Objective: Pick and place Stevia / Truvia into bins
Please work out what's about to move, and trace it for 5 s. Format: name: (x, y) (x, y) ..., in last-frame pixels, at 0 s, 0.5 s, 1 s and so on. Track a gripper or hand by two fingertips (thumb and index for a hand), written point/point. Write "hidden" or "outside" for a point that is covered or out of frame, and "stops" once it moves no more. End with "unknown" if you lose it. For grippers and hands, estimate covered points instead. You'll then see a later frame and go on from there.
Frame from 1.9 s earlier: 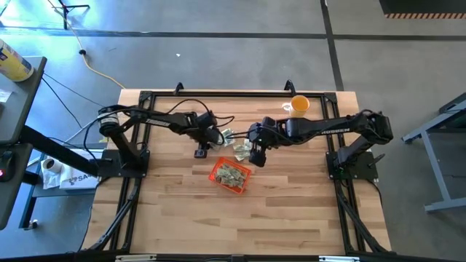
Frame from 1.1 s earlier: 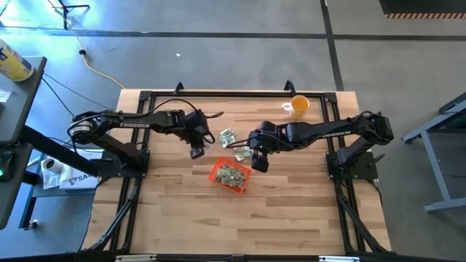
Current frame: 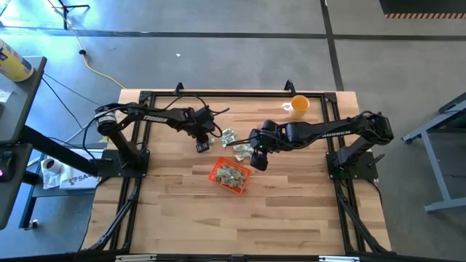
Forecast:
green and white sweetener packet: (210, 142) hidden hidden (226, 171) (226, 171) (226, 171) hidden hidden hidden (226, 171) (226, 171)
green and white sweetener packet: (205, 148) (205, 148) hidden hidden (205, 148) (205, 148) hidden hidden hidden (229, 174) (229, 174)
robot's left gripper: (204, 136)/(206, 141) (210, 114)/(210, 114) (226, 164)/(226, 165) (208, 150)/(209, 159) (202, 143)/(203, 152) (202, 147)/(202, 148) (219, 162)/(219, 163) (222, 174)/(222, 179) (220, 148)/(220, 156) (227, 135)/(224, 142) (226, 136)/(224, 142)
robot's right gripper: (251, 154)/(256, 141) (254, 153)/(259, 140) (259, 168)/(262, 153) (260, 169)/(262, 155) (257, 161)/(260, 147) (257, 159)/(260, 145) (266, 165)/(270, 150) (267, 169)/(271, 155) (265, 162)/(270, 148) (263, 160)/(268, 147) (263, 156)/(269, 143)

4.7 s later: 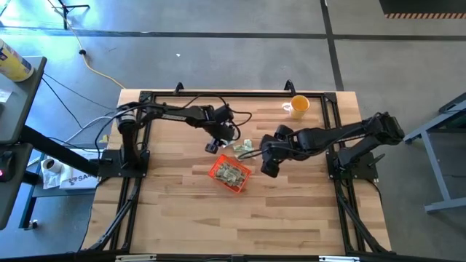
green and white sweetener packet: (249, 153) (249, 153) (249, 153) (249, 153) hidden hidden hidden hidden (247, 152) hidden (234, 174)
robot's left gripper: (228, 138)/(225, 145) (221, 133)/(218, 140) (214, 135)/(214, 135) (223, 152)/(223, 152) (226, 171)/(225, 179) (204, 152)/(205, 162) (192, 149)/(194, 156) (190, 143)/(192, 150) (190, 141)/(192, 148) (205, 132)/(207, 138) (211, 129)/(214, 135)
robot's right gripper: (263, 158)/(269, 145) (263, 155)/(269, 142) (263, 153)/(269, 140) (264, 154)/(270, 140) (259, 160)/(262, 146) (248, 163)/(249, 150) (254, 165)/(257, 152) (249, 160)/(253, 149) (255, 154)/(255, 154) (239, 173)/(239, 173) (233, 181)/(234, 170)

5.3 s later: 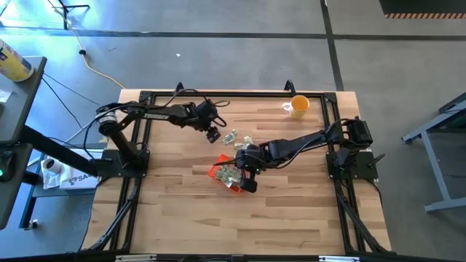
green and white sweetener packet: hidden hidden (222, 154) (230, 172) stops
green and white sweetener packet: (229, 139) (229, 139) (229, 139) (229, 139) (229, 139) (229, 139) (229, 139) (229, 139) hidden hidden (215, 144)
green and white sweetener packet: (232, 135) (232, 135) (232, 135) (232, 135) (232, 135) (232, 135) (232, 135) (232, 135) hidden hidden (217, 143)
green and white sweetener packet: (248, 141) (248, 141) (248, 141) (248, 141) hidden hidden (239, 167) (238, 172) stops
robot's left gripper: (210, 123)/(217, 131) (212, 128)/(213, 129) (219, 154)/(219, 154) (219, 167)/(221, 177) (209, 153)/(211, 162) (205, 150)/(207, 156) (215, 132)/(217, 136) (223, 132)/(228, 141) (225, 134)/(227, 140) (209, 141)/(209, 143) (202, 133)/(207, 144)
robot's right gripper: (239, 183)/(243, 166) (239, 177)/(242, 161) (254, 161)/(258, 147) (251, 153)/(254, 140) (249, 150)/(252, 139) (253, 137)/(253, 136) (238, 167)/(238, 167) (237, 175)/(240, 165) (247, 160)/(254, 147) (257, 149)/(264, 138) (259, 151)/(264, 140)

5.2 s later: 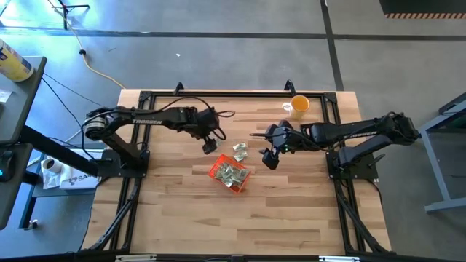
green and white sweetener packet: (215, 144) (212, 146) (209, 147) hidden hidden hidden hidden hidden hidden (228, 175) (228, 175)
green and white sweetener packet: (217, 143) hidden hidden hidden (229, 172) stops
robot's left gripper: (207, 130)/(214, 144) (215, 137)/(219, 142) (220, 133)/(221, 133) (228, 166)/(229, 172) (208, 140)/(209, 151) (211, 145)/(211, 151) (225, 156)/(225, 156) (220, 160)/(220, 172) (202, 152)/(202, 164) (192, 142)/(194, 153) (197, 133)/(199, 142)
robot's right gripper: (259, 151)/(264, 140) (260, 150)/(266, 139) (261, 149)/(267, 139) (261, 152)/(267, 141) (261, 150)/(267, 139) (261, 147)/(268, 136) (262, 147)/(268, 137) (257, 160)/(259, 147) (246, 160)/(245, 151) (244, 161)/(243, 156) (247, 144)/(247, 144)

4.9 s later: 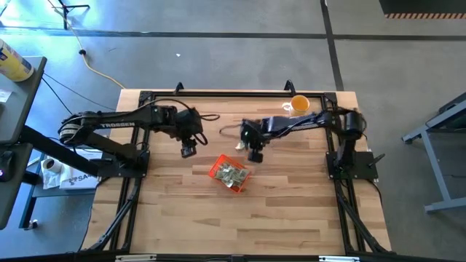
green and white sweetener packet: (242, 146) (234, 172) (232, 174) (232, 174) (232, 174) hidden hidden hidden hidden hidden (232, 174)
green and white sweetener packet: hidden hidden (244, 141) hidden hidden hidden hidden hidden (234, 176) hidden (234, 176)
robot's left gripper: (194, 134)/(196, 144) (219, 119)/(220, 129) (236, 130)/(236, 138) (241, 133)/(245, 140) (236, 139)/(238, 143) (230, 145)/(230, 145) (235, 174)/(235, 176) (235, 173)/(236, 176) (233, 160)/(237, 173) (240, 157)/(243, 174) (235, 158)/(237, 171)
robot's right gripper: (250, 148)/(250, 148) (235, 170)/(235, 169) (248, 165)/(252, 150) (268, 152)/(277, 138) (269, 155)/(277, 140) (274, 152)/(282, 139) (276, 158)/(282, 144) (278, 165)/(284, 150) (275, 164)/(278, 147) (297, 170)/(293, 150) (319, 181)/(307, 170)

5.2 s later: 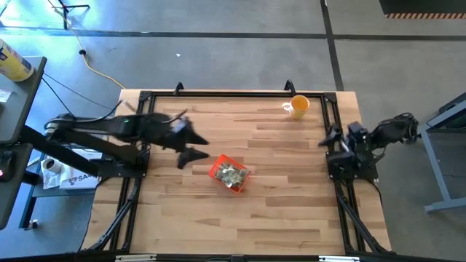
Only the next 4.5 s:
human hand: outside outside outside outside outside outside outside (0, 182)/(2, 173) (0, 170)/(2, 157) (0, 167)/(2, 153)
robot's left gripper: (212, 144)/(213, 156) (179, 133)/(180, 143) (175, 135)/(176, 145) (173, 130)/(176, 140) stops
robot's right gripper: (326, 164)/(316, 151) (321, 155)/(314, 140) (313, 161)/(307, 145) (302, 163)/(299, 147) (299, 167)/(296, 150) stops

